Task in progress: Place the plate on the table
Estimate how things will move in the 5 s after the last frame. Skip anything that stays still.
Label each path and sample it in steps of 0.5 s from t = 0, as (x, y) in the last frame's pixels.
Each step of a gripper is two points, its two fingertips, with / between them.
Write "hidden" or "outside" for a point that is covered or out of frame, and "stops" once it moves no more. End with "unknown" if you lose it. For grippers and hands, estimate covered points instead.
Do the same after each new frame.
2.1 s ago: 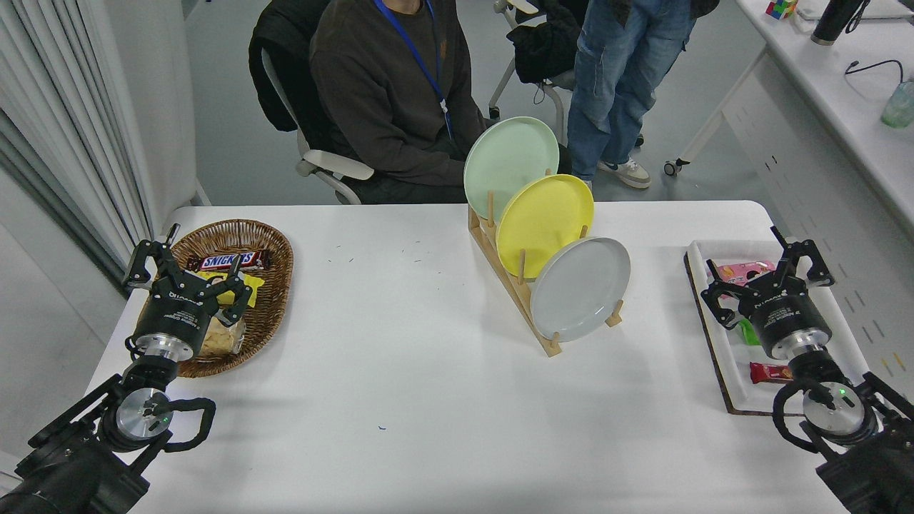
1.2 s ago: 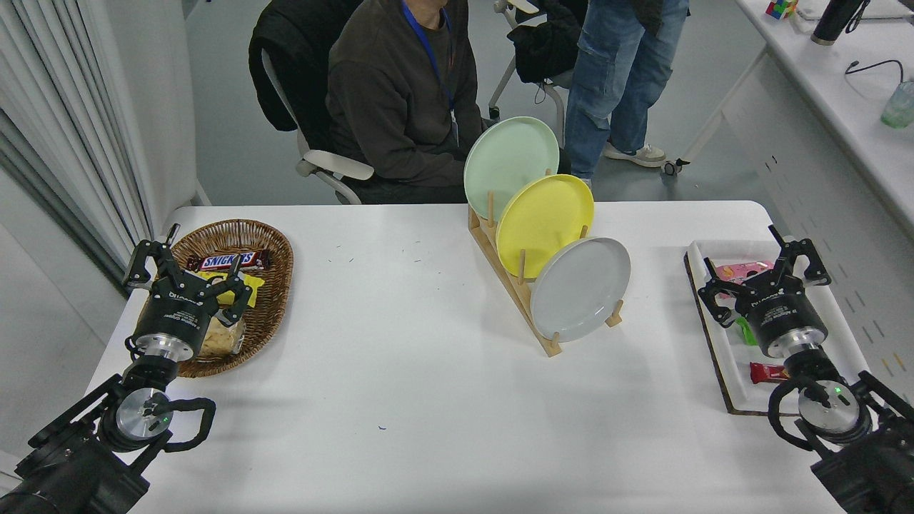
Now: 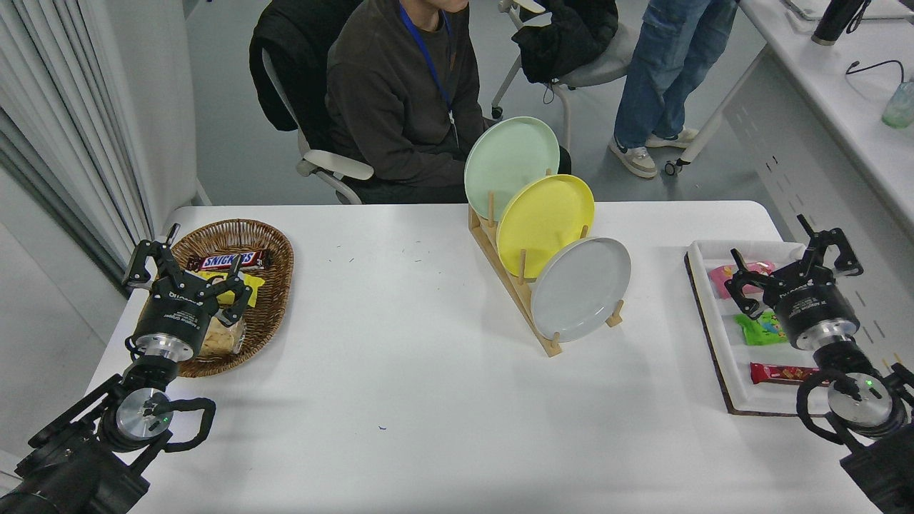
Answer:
robot's right gripper: (804, 221)/(742, 251) (827, 209)/(763, 242) (833, 208)/(770, 242) (860, 210)/(793, 243) (856, 194)/(798, 238) (834, 207)/(794, 260) (800, 232)/(775, 288) (756, 204)/(743, 264) (750, 195)/(746, 257) (727, 197)/(730, 258) (697, 197)/(703, 258)

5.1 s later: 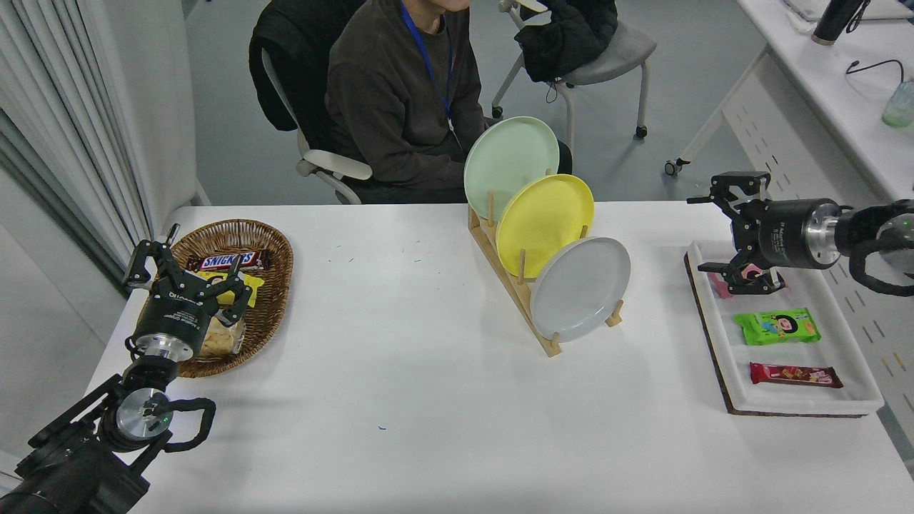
robot's right gripper: (696, 196)/(703, 257) (682, 199)/(690, 260) (666, 192)/(671, 253) (656, 200)/(662, 259) (626, 203)/(629, 262) (605, 202)/(609, 261) (588, 201)/(593, 258) (582, 204)/(587, 261) (584, 204)/(590, 261) (582, 214)/(587, 252) (581, 214)/(583, 245)

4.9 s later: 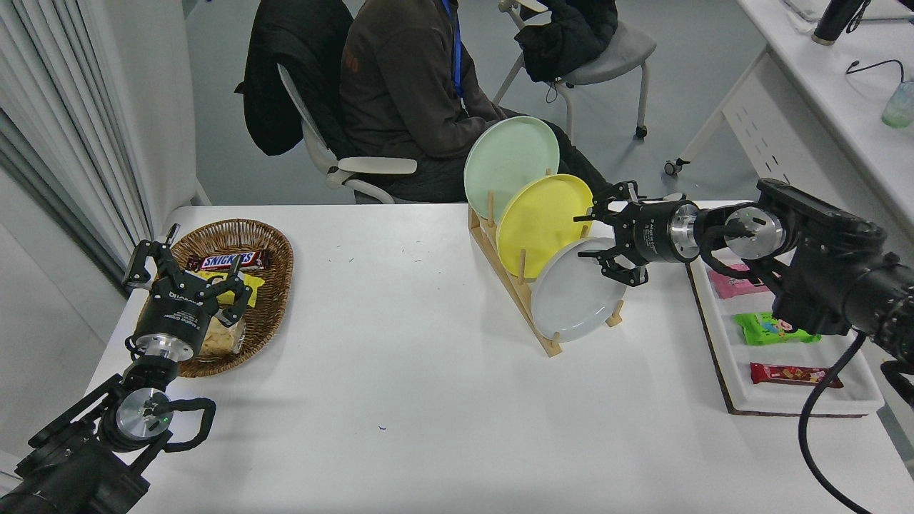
robot's right gripper: (581, 214)/(584, 245) (579, 219)/(581, 250) (591, 224)/(591, 255) (603, 213)/(601, 240) (603, 222)/(602, 245) (599, 223)/(598, 246) stops

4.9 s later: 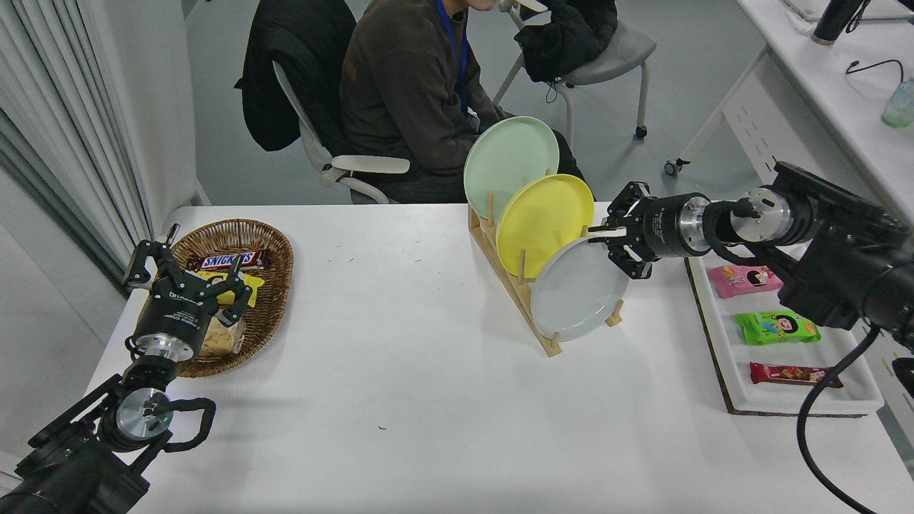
grey plate: (580, 288) (580, 288) (580, 288) (581, 291) (578, 286) (587, 271) (619, 199) (623, 159) (600, 142) (543, 162) (497, 197)
robot's right gripper: (595, 227)/(595, 234) (596, 230)/(596, 234) (598, 232)/(598, 233) (597, 233)/(597, 233) (593, 227)/(593, 227) (604, 205)/(604, 205) (634, 138)/(634, 138) (648, 76)/(648, 76) (630, 70)/(630, 70) (575, 85)/(575, 85) (534, 126)/(534, 126)

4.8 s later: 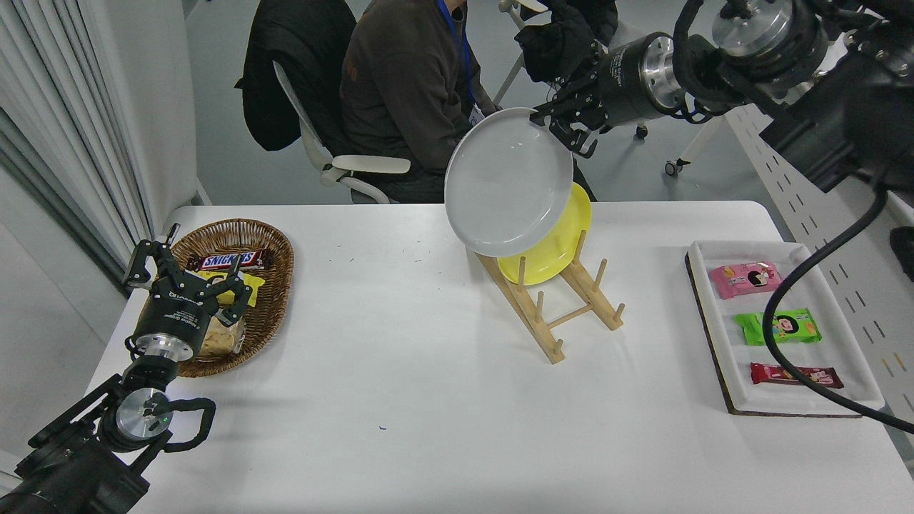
grey plate: (508, 181) (481, 220) (431, 259) (411, 297) (403, 329) (405, 349) (434, 353) (452, 349) (454, 356) (454, 375) (457, 386)
robot's right gripper: (542, 111)/(542, 111) (514, 155)/(514, 155) (468, 205)/(468, 205) (452, 249)/(452, 249) (452, 278)/(452, 278) (451, 309)/(451, 309) (485, 332)/(485, 332) (505, 319)/(505, 319) (504, 326)/(504, 326) (502, 342)/(502, 342) (506, 356)/(506, 356)

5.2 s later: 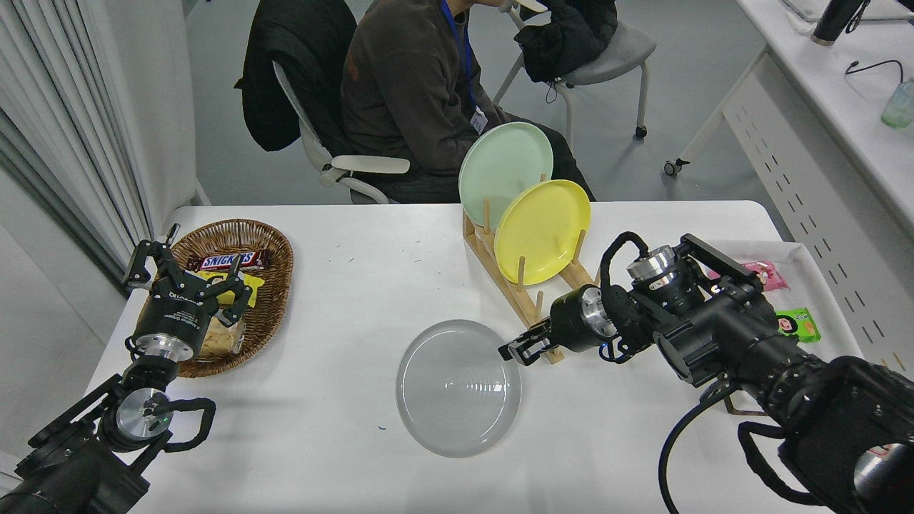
grey plate: (458, 388) (480, 391) (492, 376) (465, 372) (449, 378) (453, 382) (457, 384) (464, 388) (467, 394) (467, 400) (471, 406)
robot's right gripper: (508, 357)/(508, 357) (523, 380)/(523, 380) (558, 357)/(558, 357) (518, 354)/(518, 354) (503, 368)/(503, 368) (509, 373)/(509, 373) (511, 372)/(511, 372) (519, 373)/(519, 373) (522, 379)/(522, 379) (531, 376)/(510, 383) (507, 378)/(486, 388)

